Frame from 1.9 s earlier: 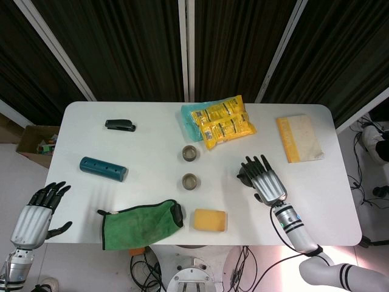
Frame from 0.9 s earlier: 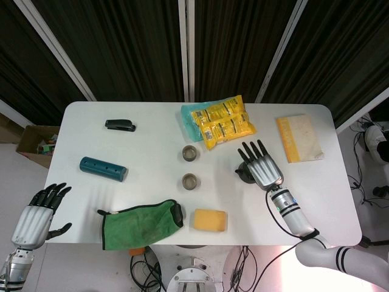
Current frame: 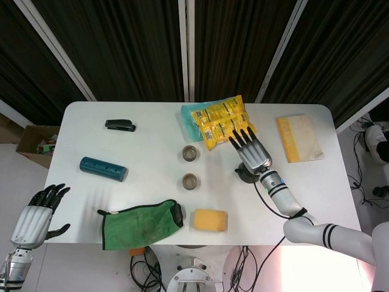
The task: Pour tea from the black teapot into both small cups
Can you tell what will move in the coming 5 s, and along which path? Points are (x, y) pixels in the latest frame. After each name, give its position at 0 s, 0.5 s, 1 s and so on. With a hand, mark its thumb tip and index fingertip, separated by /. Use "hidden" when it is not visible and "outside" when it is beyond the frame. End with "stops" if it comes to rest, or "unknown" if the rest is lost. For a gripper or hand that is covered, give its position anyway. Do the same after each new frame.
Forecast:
right robot hand: (244, 165)/(229, 137) (249, 173)/(236, 145) (253, 177)/(239, 150) (256, 179)/(244, 154) (258, 181)/(246, 158) (257, 184)/(247, 160) (256, 186)/(247, 162) (253, 188)/(246, 162) (251, 187)/(246, 163) (247, 182)/(247, 165) (244, 178)/(248, 163)

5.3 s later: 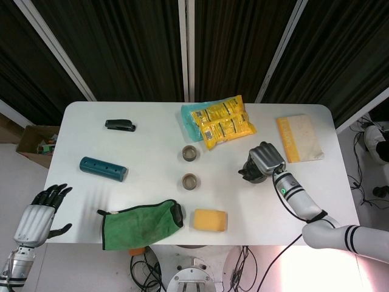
black teapot: (254, 171) (254, 172) (253, 171) (253, 171) (252, 170) (252, 169) (242, 167) (226, 163) (213, 161) (205, 162) (201, 165)
left robot hand: (71, 224)/(72, 187) (72, 224)/(72, 188) (71, 225)/(72, 188) (71, 225)/(71, 189) (71, 225)/(71, 189) (71, 225)/(71, 189) (68, 224)/(68, 188) (65, 224)/(64, 187) (63, 223)/(61, 187) (61, 224)/(58, 187) (59, 224)/(56, 187)
right robot hand: (243, 177)/(249, 162) (241, 176)/(248, 162) (243, 172)/(248, 162) (242, 169)/(248, 161) (242, 167)/(248, 160) (241, 166)/(247, 159) (231, 163)/(237, 156) (215, 161)/(220, 153) (201, 163)/(205, 155) (193, 167)/(196, 158) (189, 169)/(192, 160)

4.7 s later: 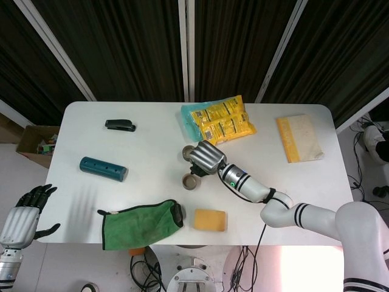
right robot hand: (191, 168)/(194, 159) (188, 170)/(191, 161) (188, 172)/(190, 162) (188, 173)/(189, 162) stops

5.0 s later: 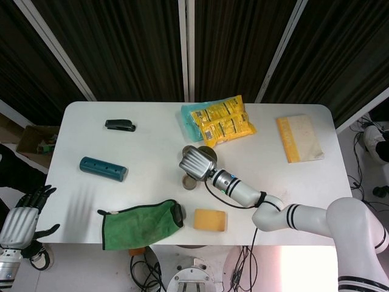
black teapot: (203, 160) (199, 164) (197, 163) (202, 150) (203, 141) (202, 138) (202, 137) (203, 137) (204, 135) (206, 133) (207, 132)
right robot hand: (187, 173)/(187, 162) (185, 174)/(185, 162) (184, 168)/(188, 157) (189, 154)/(193, 145) (191, 143)/(194, 135) (189, 141)/(193, 132) (188, 142)/(190, 133) (186, 144)/(187, 134) stops

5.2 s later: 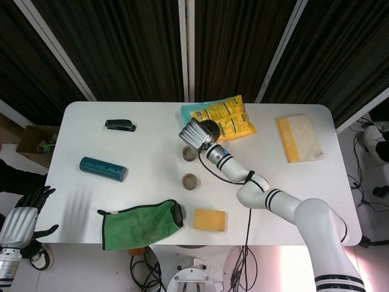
black teapot: (207, 132) (206, 132) (206, 131) (206, 131) (205, 132) (203, 135) (195, 136) (202, 137) (243, 158) (255, 172) (254, 176)
left robot hand: (58, 226)/(55, 189) (58, 225)/(55, 189) (58, 225)/(55, 189) (58, 225)/(55, 189) (58, 225)/(55, 189) (57, 225)/(54, 189) (58, 225)/(55, 188) (61, 224)/(59, 188) (63, 225)/(61, 189) (66, 226)/(64, 190) (66, 226)/(65, 190)
right robot hand: (188, 144)/(186, 134) (187, 145)/(185, 135) (186, 145)/(185, 135) (186, 145)/(184, 135) (185, 145)/(183, 135) (184, 145)/(183, 135) (180, 141)/(183, 132) (190, 136)/(198, 126) (234, 154)/(245, 145) (248, 170)/(258, 160) (247, 176)/(255, 166)

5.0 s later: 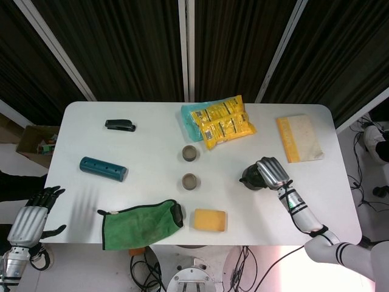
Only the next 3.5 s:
right robot hand: (247, 176)/(255, 166) (245, 177)/(253, 167) (245, 178)/(253, 167) (245, 178)/(254, 167) (245, 179)/(254, 167) (245, 181)/(251, 164) (253, 185)/(253, 152) (299, 204)/(311, 165)

